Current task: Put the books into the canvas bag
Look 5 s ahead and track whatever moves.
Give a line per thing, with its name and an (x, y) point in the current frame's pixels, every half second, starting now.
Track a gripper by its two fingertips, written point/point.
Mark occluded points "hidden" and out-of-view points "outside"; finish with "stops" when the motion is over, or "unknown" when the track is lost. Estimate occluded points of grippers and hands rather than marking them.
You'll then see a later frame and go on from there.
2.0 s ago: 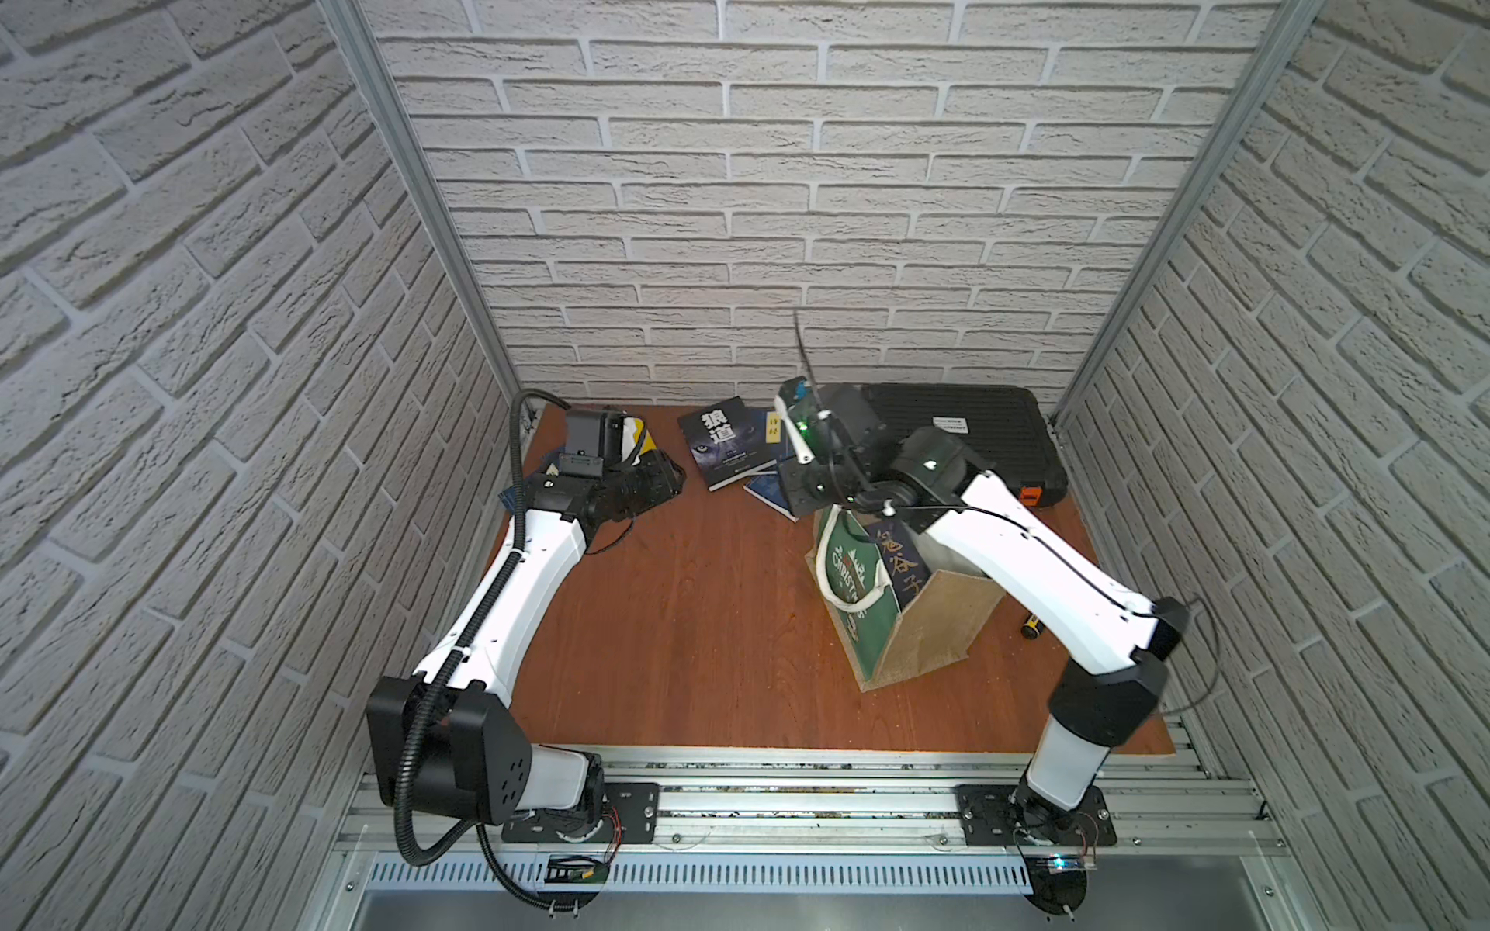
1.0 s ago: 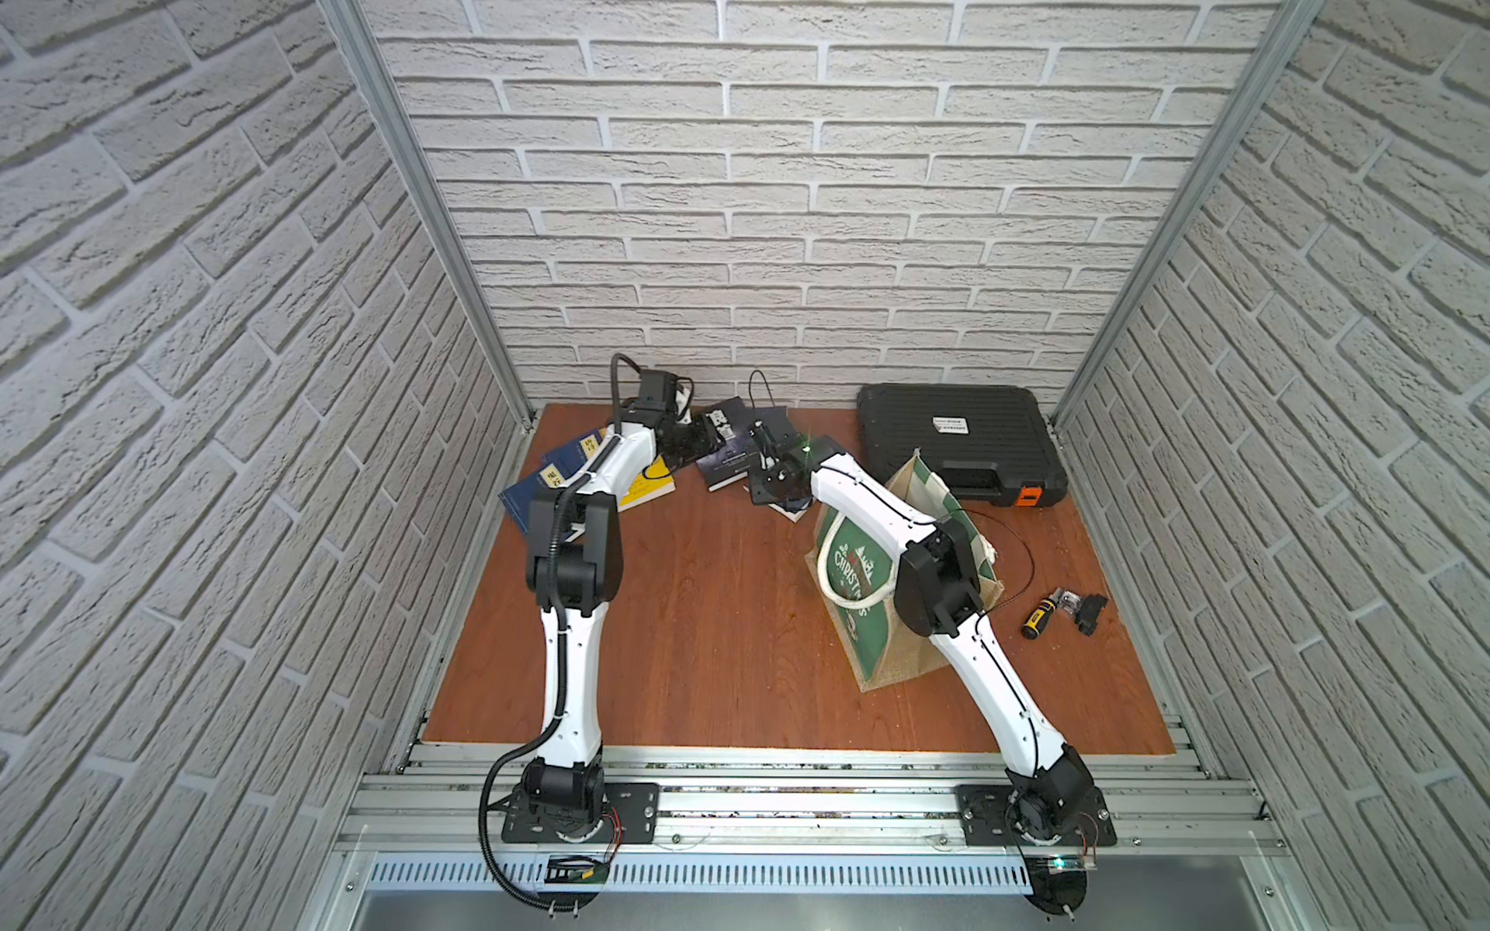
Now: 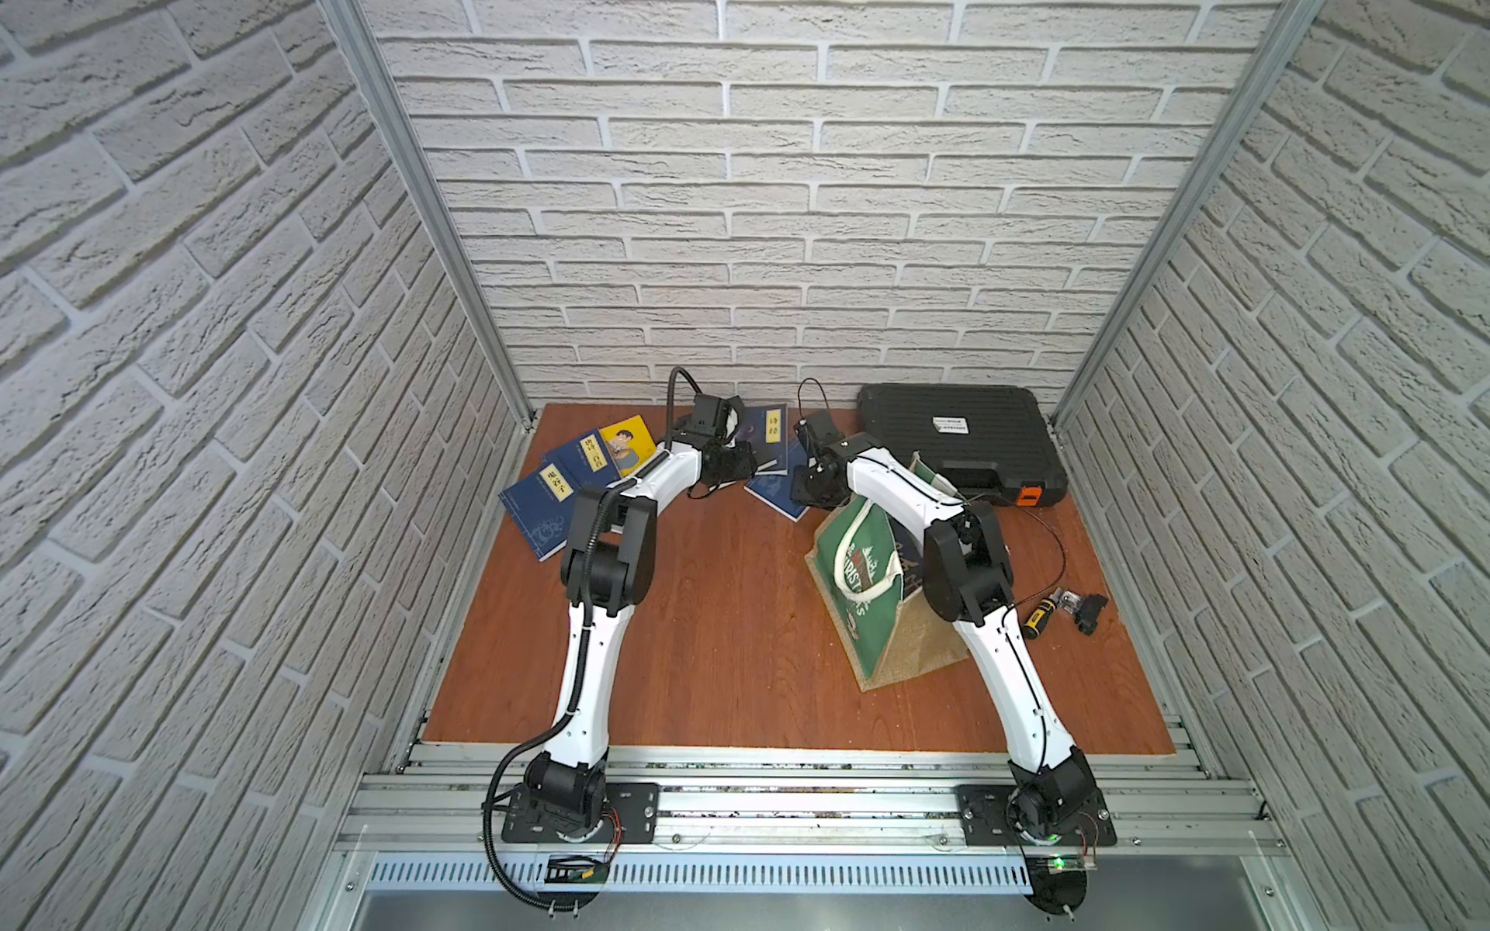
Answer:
blue book with yellow label: (794, 477) (794, 477) (795, 477) (797, 477) (798, 477) (762, 526) (725, 576) (701, 605) (697, 605) (679, 581) (676, 542)
robot's left gripper: (742, 471)/(760, 468) (743, 471)/(758, 469) (753, 483)/(768, 481) (748, 480)/(768, 478) (752, 483)/(769, 481) (726, 535)/(744, 532) (694, 644)/(716, 638) (668, 658)/(687, 640) (702, 634)/(711, 619) (696, 620)/(698, 618) (681, 580)/(683, 579)
robot's right gripper: (800, 498)/(818, 501) (802, 498)/(818, 501) (802, 498)/(817, 502) (803, 499)/(818, 502) (804, 501)/(813, 503) (781, 532)/(791, 532) (751, 609)/(760, 606) (732, 627)/(742, 623) (738, 620)/(745, 618) (729, 629)/(744, 622) (718, 563)/(740, 543)

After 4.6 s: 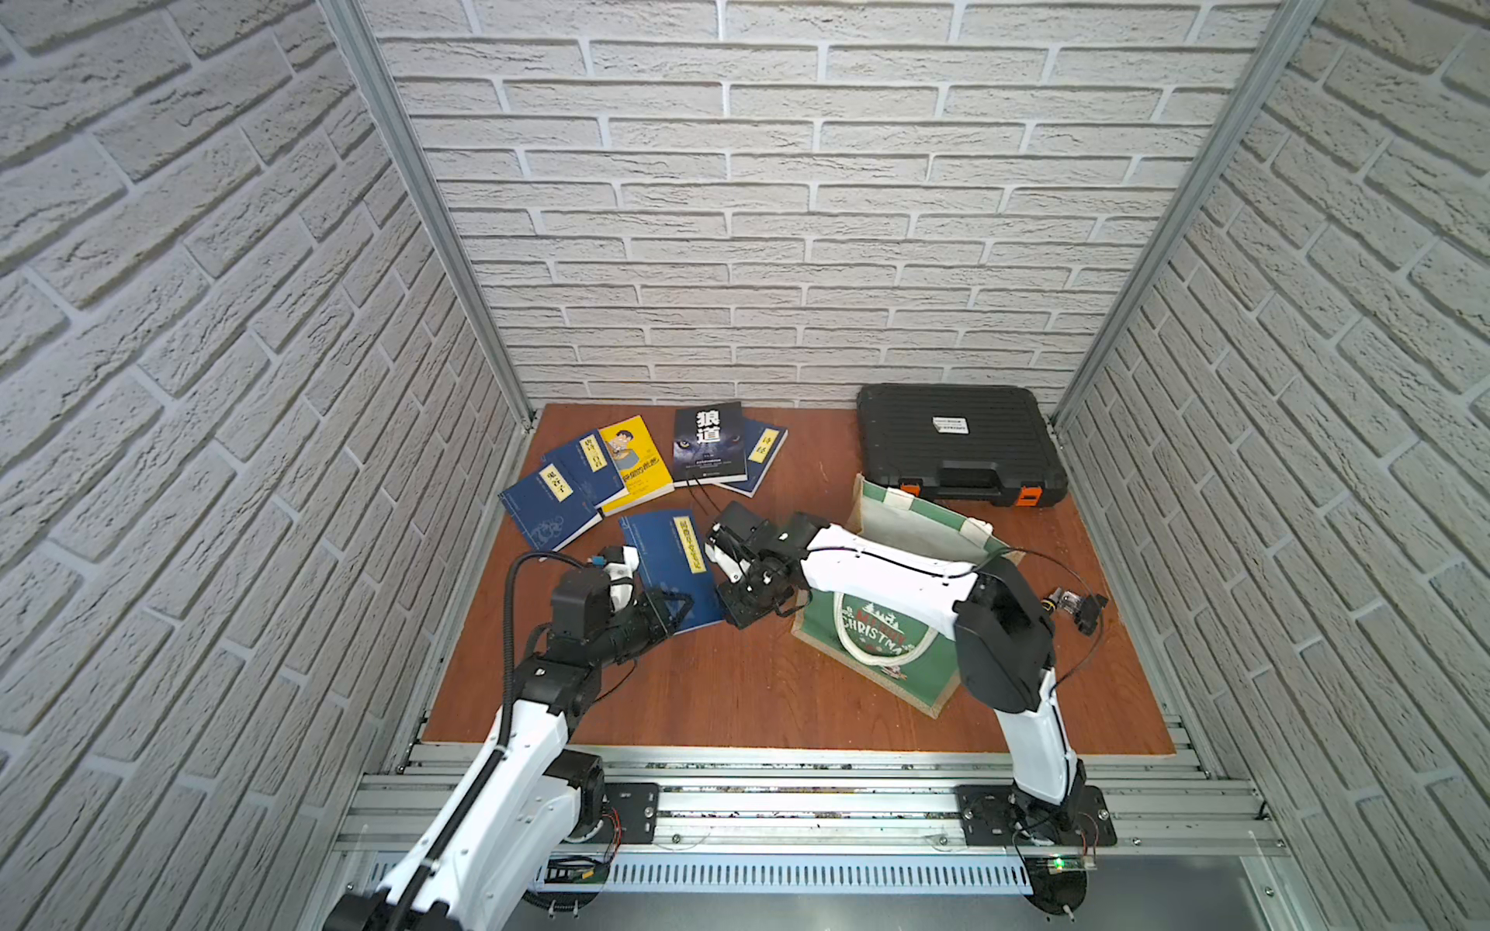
green and tan canvas bag: (901, 598) (901, 598) (901, 598) (901, 598) (901, 598) (901, 598) (898, 598) (883, 593) (866, 584) stops
blue book with yellow label: (675, 575) (676, 534) (677, 492) (708, 476) (848, 452) (921, 509) (910, 551) (898, 556) (880, 562) (864, 570) (853, 575)
robot's left gripper: (690, 603)/(692, 601) (683, 572)/(686, 572) (699, 533)/(700, 533) (703, 533)/(704, 534) (755, 574)/(779, 572) (821, 566)/(864, 563) (812, 557)/(835, 550) (795, 537)/(796, 537) (792, 513)/(793, 513) stops
robot's right gripper: (726, 619)/(744, 609) (715, 558)/(739, 536) (708, 517)/(737, 504) (715, 509)/(717, 509) (888, 465)/(892, 463) (932, 552)/(936, 550) (918, 576)/(922, 573) (924, 572)/(928, 569) (882, 584)/(885, 582) (849, 600)/(852, 599) (870, 580)/(889, 570)

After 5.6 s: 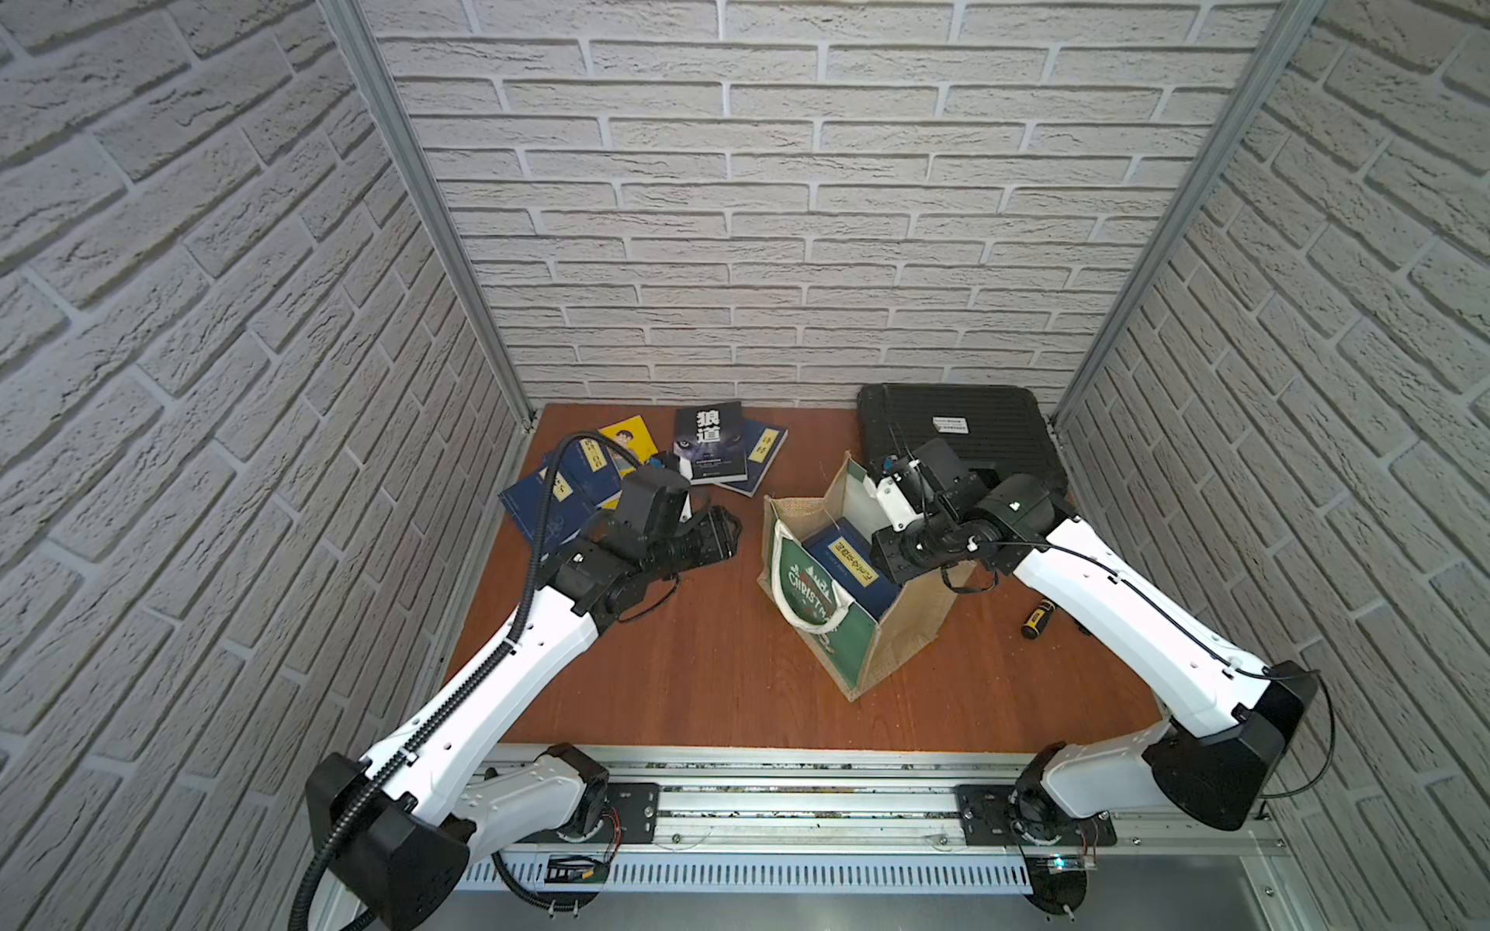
green and tan canvas bag: (866, 584) (868, 583) (897, 570) (928, 555) stops
blue book with yellow label: (850, 577) (850, 577) hidden (916, 539) (920, 535) (920, 535) (920, 535) hidden hidden hidden hidden
black book with white characters: (710, 442) (710, 442) (710, 442) (710, 442) (709, 442) (707, 440) (707, 440) (721, 441) (748, 461) (755, 493) (758, 525)
blue book with yellow label: (745, 454) (745, 454) (745, 454) (745, 454) hidden (740, 452) (740, 452) (747, 454) (763, 471) (763, 509) (759, 549)
robot's left gripper: (708, 534)/(740, 525) (737, 626)/(759, 618) (837, 577)/(855, 570) (730, 509)/(752, 497) (668, 458)/(691, 444) (651, 430)/(675, 419) (660, 432)/(683, 422) (692, 445)/(711, 436) (726, 477)/(744, 469) (724, 552)/(744, 542) (699, 589)/(721, 574)
robot's right gripper: (872, 560)/(892, 552) (792, 591)/(810, 580) (841, 559)/(860, 551) (750, 500)/(770, 492) (719, 479)/(740, 477) (732, 482)/(752, 485) (738, 476)/(755, 480) (750, 480)/(754, 481) (775, 510)/(775, 511) (783, 585)/(783, 585) (772, 616)/(782, 613)

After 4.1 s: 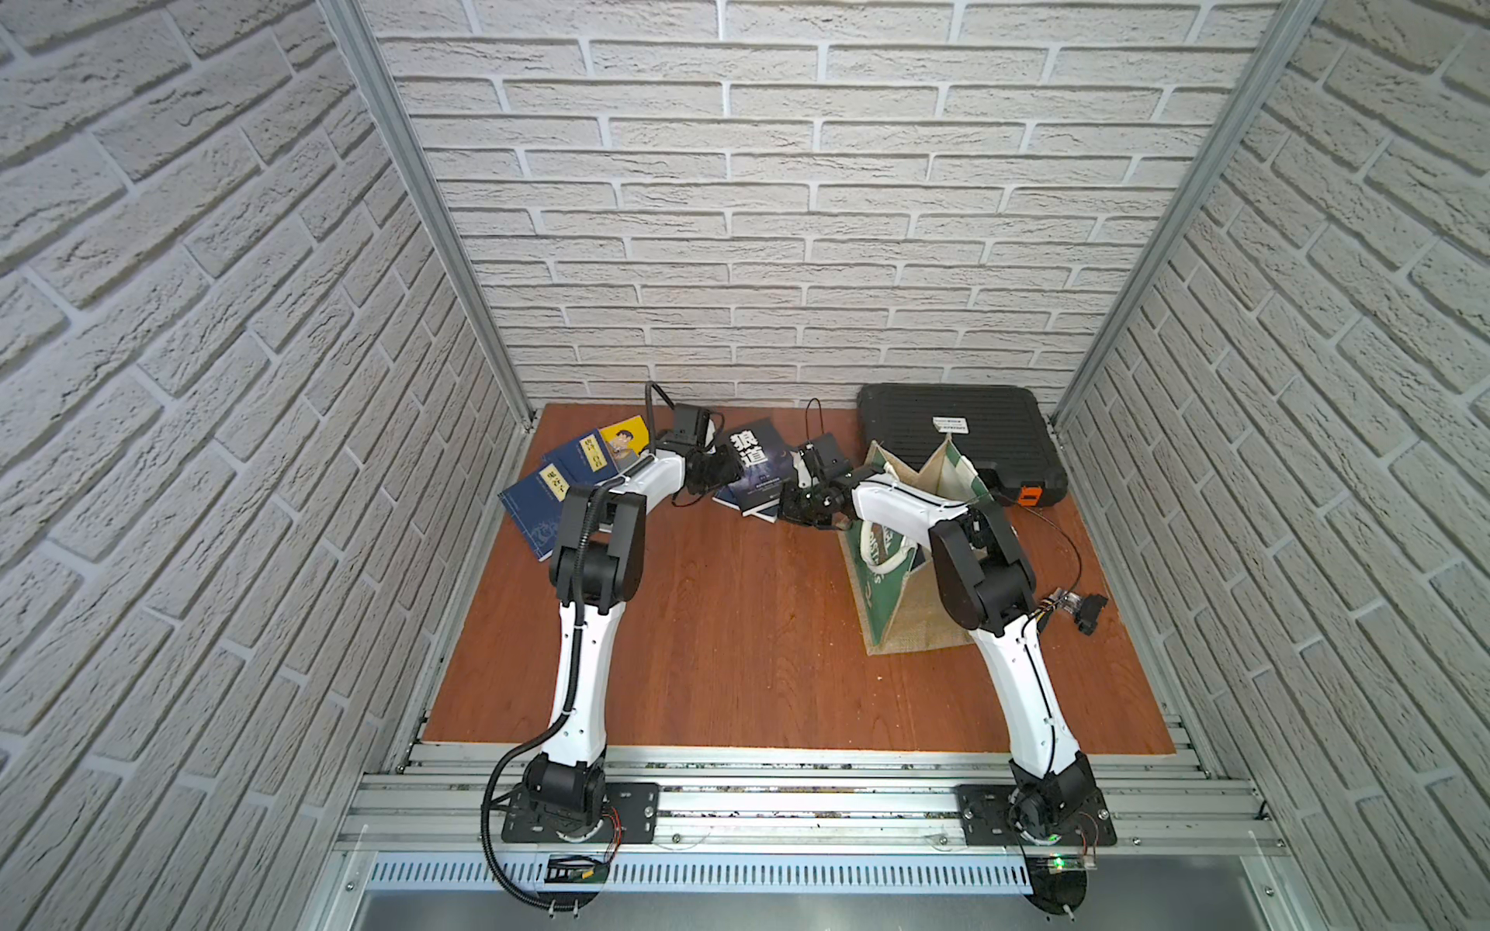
black book with white characters: (752, 465) (755, 497) (758, 529) (761, 561) (763, 561) (751, 544) (720, 501) (704, 464) (710, 459) (749, 468) (891, 442)
blue book with yellow label: (766, 475) (762, 514) (758, 554) (754, 594) stops
robot's left gripper: (729, 482)/(747, 474) (719, 563)/(739, 552) (696, 586)/(718, 571) (719, 591)/(737, 577) (742, 593)/(759, 580) (739, 587)/(743, 584) (680, 547)/(684, 547) (701, 522)/(703, 523) (706, 519)/(706, 520) (705, 524)/(711, 527) (760, 523)/(788, 520)
robot's right gripper: (778, 516)/(778, 516) (777, 603)/(778, 603) (774, 608)/(787, 605) (793, 591)/(812, 589) (789, 592)/(805, 592) (773, 589)/(794, 586) (770, 518)/(799, 501) (753, 495)/(777, 479) (747, 481)/(761, 475) (762, 497)/(765, 497) (926, 456)/(933, 455)

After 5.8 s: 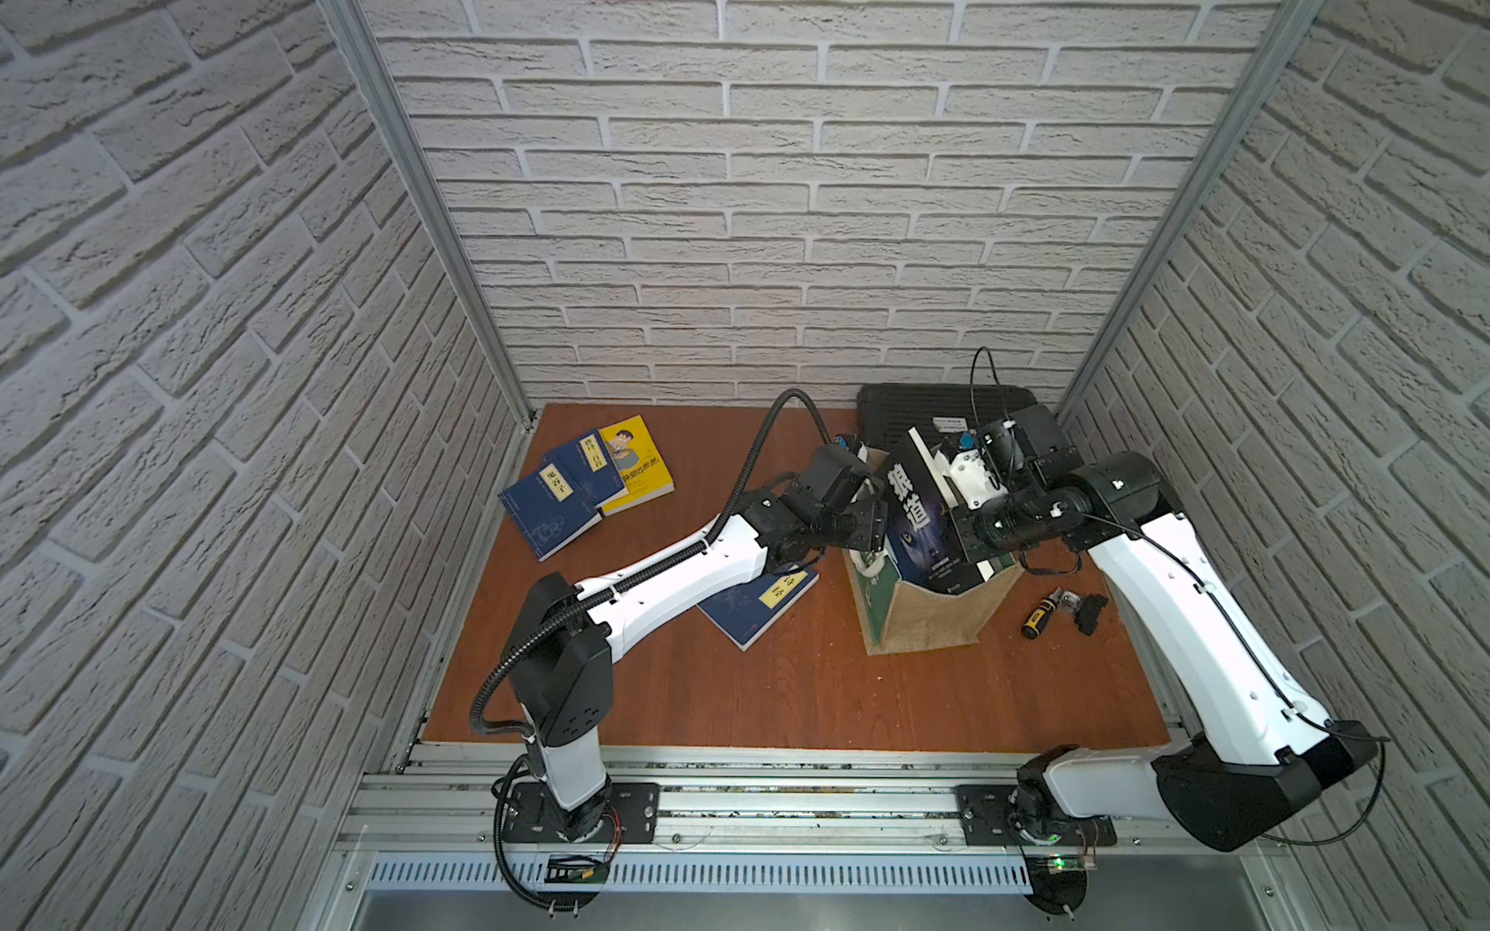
black book with white characters: (934, 512) (923, 521) (916, 526) (914, 528) (913, 530) (914, 535) (915, 538) hidden hidden hidden (915, 533)
robot's left gripper: (846, 515)/(887, 522) (853, 519)/(853, 519) (847, 520)/(870, 521) (865, 506)/(895, 508) (875, 525)/(876, 525) (876, 525)/(876, 525) (876, 524)/(876, 524) (841, 489)/(862, 491) (673, 546)/(697, 536) (648, 605)/(670, 589) (668, 601)/(688, 586)
robot's right gripper: (944, 541)/(950, 539) (934, 548)/(941, 546) (914, 544)/(920, 543) (905, 549)/(911, 549) (910, 546)/(916, 547) (923, 540)/(943, 540) (931, 519)/(953, 519) (913, 522)/(932, 522) (788, 586)/(808, 579) (748, 653)/(771, 644) (778, 653)/(802, 649)

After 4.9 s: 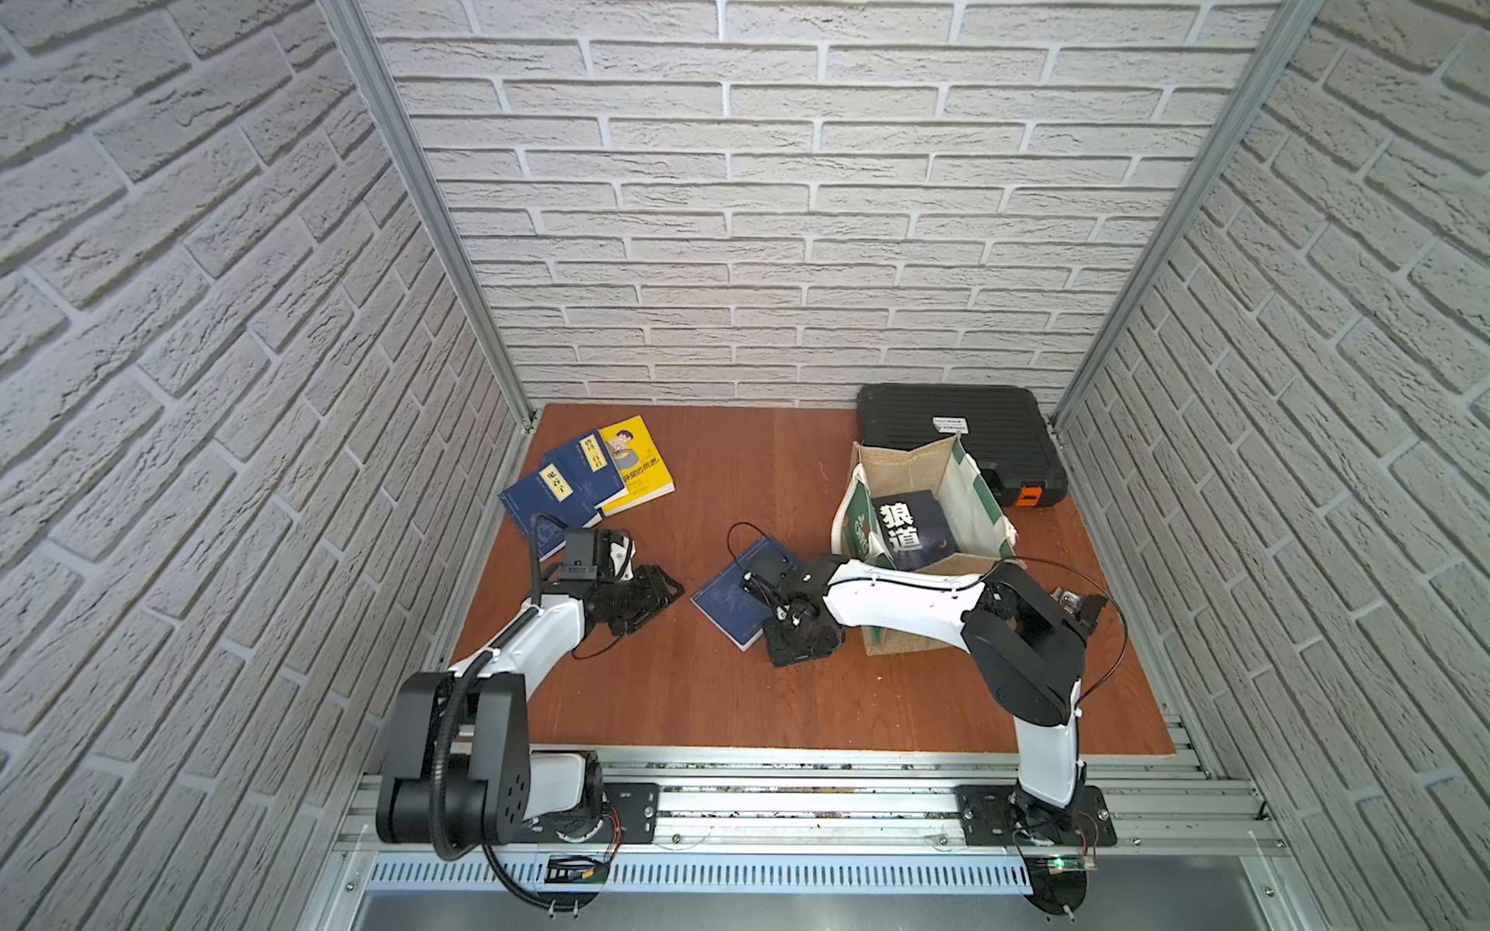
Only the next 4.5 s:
robot's left gripper: (663, 607)/(684, 591) (703, 580)/(723, 568) (732, 615)/(754, 606) (728, 624)/(746, 610) (730, 633)/(746, 620) (742, 639)/(758, 627) (736, 643)/(754, 631) (738, 641)/(757, 628) (752, 638)/(763, 627) (759, 625)/(763, 622)
robot's right gripper: (777, 658)/(802, 654) (782, 633)/(801, 632) (807, 621)/(828, 621) (812, 614)/(832, 612) (787, 631)/(805, 630) (784, 629)/(790, 629) (805, 621)/(821, 619) stops

